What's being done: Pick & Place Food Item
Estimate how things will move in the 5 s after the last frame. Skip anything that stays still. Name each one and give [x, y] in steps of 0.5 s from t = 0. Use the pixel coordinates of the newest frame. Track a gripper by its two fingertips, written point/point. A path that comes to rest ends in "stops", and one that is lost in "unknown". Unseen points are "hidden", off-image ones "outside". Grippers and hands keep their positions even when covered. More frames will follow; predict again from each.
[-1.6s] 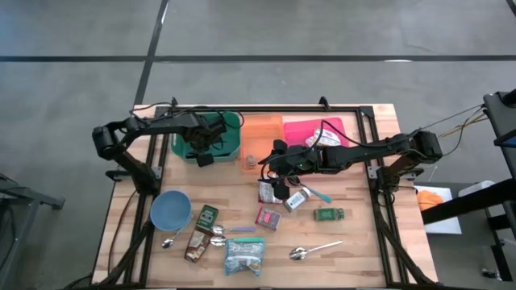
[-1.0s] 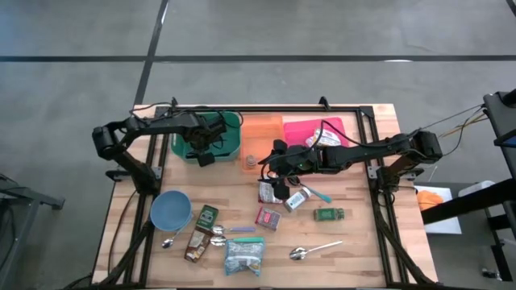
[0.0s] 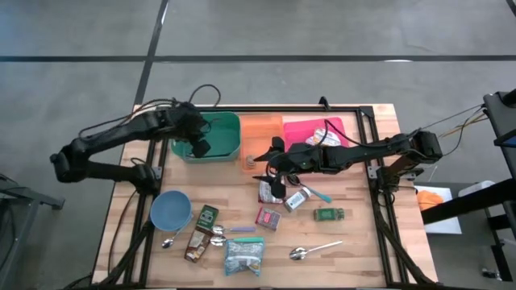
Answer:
teal-handled utensil: [210, 134] [215, 137] [221, 139] [225, 142] [226, 144] [228, 144] [238, 137] [244, 132] [237, 135] [231, 147] [226, 152]
robot's left gripper: [204, 135]/[204, 135] [223, 137]/[223, 137] [230, 144]/[230, 144] [230, 145]/[230, 145] [229, 149]/[229, 149] [229, 142]/[228, 152] [219, 132]/[221, 149] [216, 137]/[220, 155] [233, 144]/[232, 157] [236, 145]/[234, 155] [235, 149]/[234, 151]
robot's right gripper: [252, 177]/[253, 161] [235, 163]/[238, 148] [229, 160]/[232, 144] [224, 158]/[225, 152] [227, 157]/[227, 157] [230, 155]/[230, 155] [239, 143]/[239, 143] [252, 139]/[252, 139] [245, 154]/[245, 153] [242, 164]/[242, 164] [242, 168]/[242, 168]

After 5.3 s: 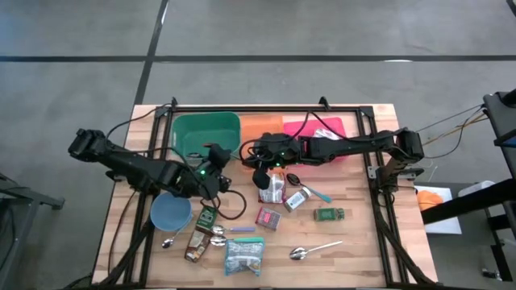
teal-handled utensil: [223, 151] [221, 148] [218, 146] [216, 146] [214, 146] [213, 147] [213, 149] [213, 152] [213, 153] stops
robot's left gripper: [231, 148]/[231, 149] [231, 147]/[231, 147] [218, 141]/[218, 141] [206, 131]/[206, 131] [207, 138]/[207, 138] [210, 144]/[210, 144] [213, 148]/[213, 148] [216, 151]/[216, 151] [215, 155]/[215, 155] [214, 155]/[215, 157] [213, 150]/[216, 159]
robot's right gripper: [242, 168]/[242, 168] [239, 173]/[240, 165] [239, 174]/[241, 161] [244, 180]/[245, 167] [245, 181]/[246, 167] stops

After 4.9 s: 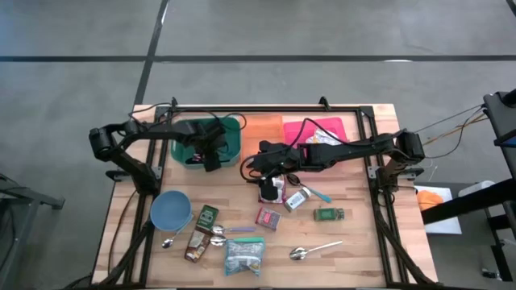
robot's left gripper: [213, 151]/[216, 159] [207, 145]/[212, 154] [207, 163]/[212, 175] [210, 161]/[214, 173] [218, 167]/[222, 179] [218, 172]/[221, 185] stops
robot's right gripper: [247, 183]/[247, 169] [247, 183]/[247, 170] [258, 178]/[262, 166] [280, 202]/[280, 188] [279, 215]/[278, 202] [280, 218]/[281, 205] [275, 226]/[280, 214] [268, 227]/[274, 215] [265, 236]/[269, 223] [263, 229]/[269, 217] [266, 227]/[272, 216]

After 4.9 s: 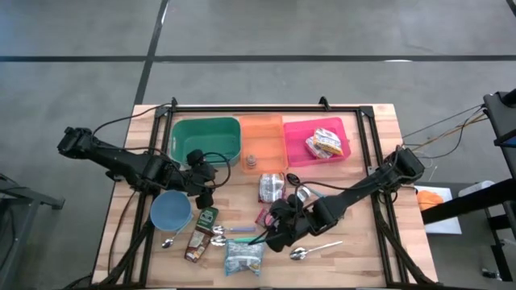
robot's right gripper: [265, 227]/[272, 216] [266, 229]/[275, 214] [265, 234]/[274, 215] [264, 228]/[275, 211] [264, 225]/[276, 207] [266, 228]/[276, 209] [269, 224]/[278, 205] [272, 223]/[280, 203] [273, 224]/[280, 206] [273, 223]/[279, 210] [266, 232]/[270, 218]

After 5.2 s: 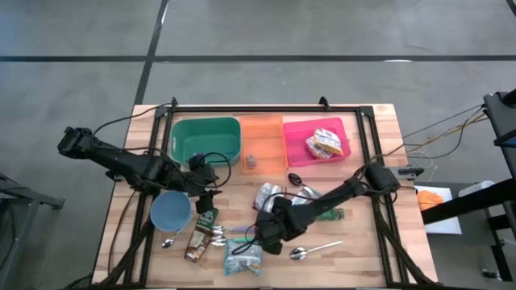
pink spice tin: hidden hidden hidden hidden hidden hidden hidden hidden [262, 221] [255, 208] [250, 197]
robot's left gripper: [219, 179]/[222, 192] [219, 179]/[221, 192] [218, 179]/[221, 192] [218, 180]/[221, 193] [218, 181]/[221, 194] [218, 182]/[220, 194] [218, 182]/[220, 195] [218, 182]/[221, 195] [231, 185]/[233, 197] [239, 193]/[240, 204] [242, 189]/[243, 201]
robot's right gripper: [268, 232]/[272, 218] [269, 235]/[274, 219] [267, 242]/[274, 225] [266, 241]/[272, 226] [260, 239]/[268, 222] [261, 245]/[269, 226] [263, 245]/[270, 227] [265, 244]/[270, 230] [264, 231]/[269, 216] [253, 207]/[258, 193] [249, 200]/[257, 186]

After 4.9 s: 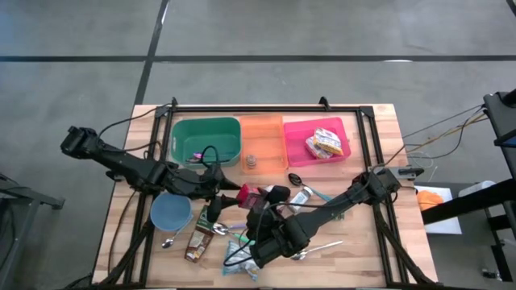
pink spice tin: [250, 197] [250, 197] [249, 196] [248, 195] [248, 195] [248, 195] [247, 195] [246, 194] [245, 190] [243, 168] [245, 150]
robot's left gripper: [242, 189]/[243, 201] [242, 191]/[242, 203] [239, 198]/[238, 210] [239, 194]/[239, 207] [240, 194]/[240, 208] [240, 189]/[242, 206] [247, 189]/[250, 205] [248, 193]/[249, 202] [244, 191]/[245, 201] [236, 167]/[239, 178] [247, 146]/[249, 157]
robot's right gripper: [249, 200]/[257, 186] [249, 201]/[257, 187] [250, 200]/[258, 187] [250, 201]/[257, 187] [250, 202]/[257, 188] [250, 203]/[257, 189] [249, 202]/[256, 188] [246, 200]/[252, 186] [245, 203]/[254, 184] [268, 194]/[280, 176] [286, 189]/[300, 171]

